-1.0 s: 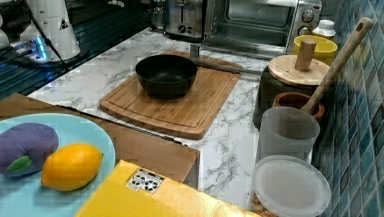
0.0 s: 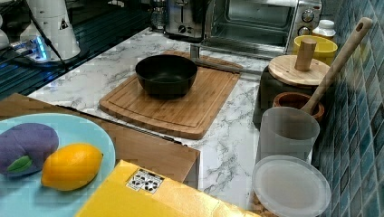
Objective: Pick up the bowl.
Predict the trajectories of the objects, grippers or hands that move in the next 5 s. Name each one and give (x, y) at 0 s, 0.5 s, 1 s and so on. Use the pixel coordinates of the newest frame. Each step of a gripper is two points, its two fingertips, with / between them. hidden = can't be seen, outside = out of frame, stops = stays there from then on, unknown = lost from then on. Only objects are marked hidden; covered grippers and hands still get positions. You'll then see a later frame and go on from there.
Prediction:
black bowl: (166, 76) (166, 76) (166, 76) (166, 76) (166, 76) (166, 76) (167, 76) (170, 73) (183, 60) (197, 46) (210, 33)
black robot gripper: outside (145, 50)/(151, 50) (138, 53)/(150, 51) (132, 59)/(150, 54) (132, 74)/(153, 67) (135, 83)/(152, 76) (138, 87)/(148, 83) (144, 88)/(148, 85) (157, 72)/(161, 69) (169, 56)/(174, 53) (182, 40)/(187, 38)

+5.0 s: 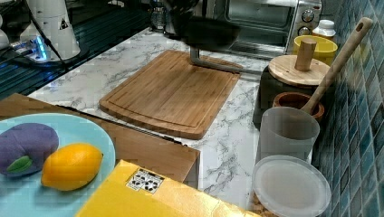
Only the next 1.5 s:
black bowl: (210, 33) (213, 25) (217, 18) (220, 10)
black robot gripper: (182, 40)/(187, 38) (185, 32)/(190, 30) (188, 24)/(193, 23) (191, 17)/(196, 15)

